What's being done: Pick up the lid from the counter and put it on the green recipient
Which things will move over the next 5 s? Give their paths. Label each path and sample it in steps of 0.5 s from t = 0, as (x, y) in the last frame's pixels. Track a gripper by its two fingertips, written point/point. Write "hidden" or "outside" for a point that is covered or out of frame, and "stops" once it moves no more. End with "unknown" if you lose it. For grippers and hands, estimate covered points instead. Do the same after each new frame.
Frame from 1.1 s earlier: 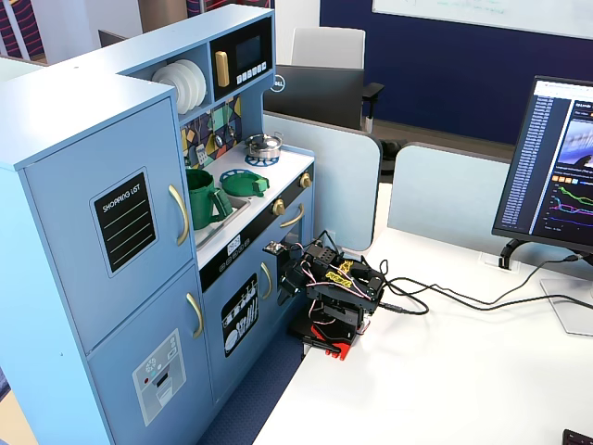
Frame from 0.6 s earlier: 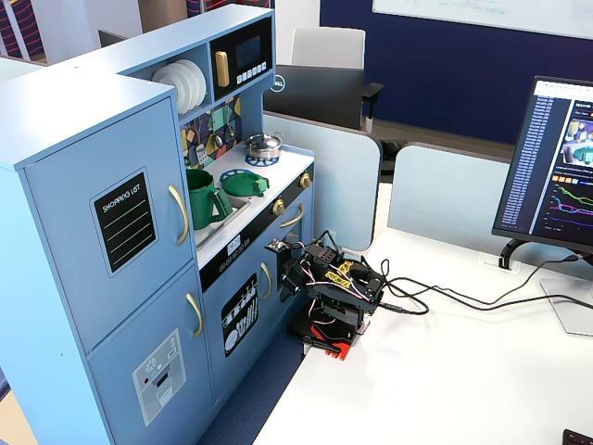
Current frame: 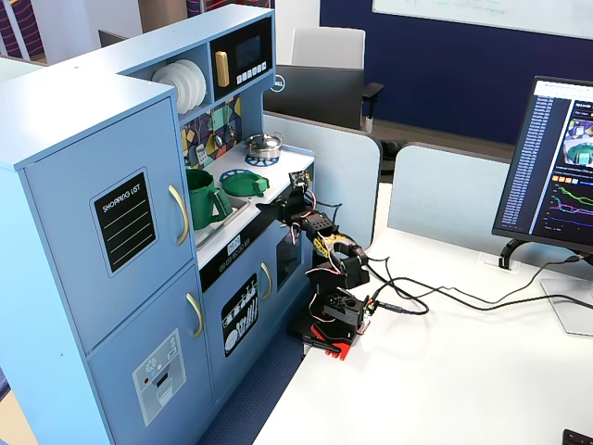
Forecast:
green lid: (245, 184) (245, 184) (245, 184) (238, 170) (212, 154) (195, 162) (193, 169) (194, 174) stops
black robot gripper: (256, 206)/(260, 204) (248, 190)/(260, 185) (245, 187)/(255, 182) (243, 170)/(252, 166) (221, 153)/(229, 149) (202, 161)/(211, 155) (200, 168)/(209, 162) (202, 172)/(211, 165) (206, 179)/(216, 169) (213, 188)/(225, 174) (219, 196)/(233, 180)

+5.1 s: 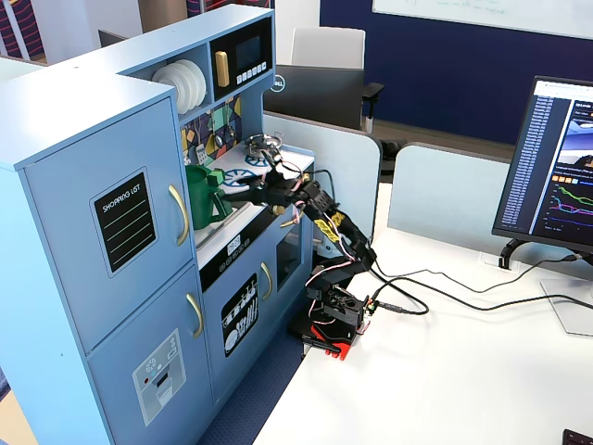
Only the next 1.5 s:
black robot gripper: (221, 197)/(234, 181) (243, 237)/(253, 226) (266, 277)/(272, 271) (280, 300)/(284, 298)

